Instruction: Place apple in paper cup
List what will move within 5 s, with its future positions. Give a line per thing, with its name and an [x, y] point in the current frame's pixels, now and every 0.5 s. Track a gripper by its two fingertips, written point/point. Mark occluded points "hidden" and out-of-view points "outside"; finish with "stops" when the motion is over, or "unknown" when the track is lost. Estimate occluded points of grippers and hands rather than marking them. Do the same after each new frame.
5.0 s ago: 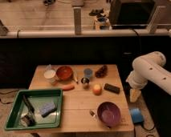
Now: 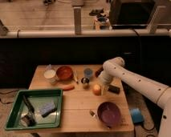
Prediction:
red-yellow apple: [97, 90] [97, 89] [96, 88] [96, 88] [95, 87] [94, 87] [94, 86] [93, 86] [93, 85] [92, 85] [92, 84]
robot's right gripper: [102, 93]/[97, 78] [101, 95]/[96, 80] [100, 95]/[95, 80] [100, 95]/[95, 81] [99, 95]/[94, 81] [98, 95]/[94, 81] [98, 95]/[94, 81] [97, 93]/[94, 83] [94, 88]/[93, 86] [93, 85]/[92, 84] [91, 83]/[90, 82]

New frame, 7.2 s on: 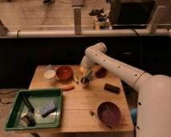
red-yellow apple: [83, 70] [82, 69] [78, 67] [73, 66] [63, 66] [54, 67] [49, 67] [47, 68] [48, 72] [48, 75] [49, 75]
robot's right gripper: [83, 69]/[82, 68] [81, 68]/[81, 67] [79, 66]/[78, 65] [72, 64]/[71, 63] [63, 65]/[62, 64] [52, 66]/[51, 65] [48, 68]/[46, 65] [50, 73]/[42, 63] [51, 75]/[39, 62] stops

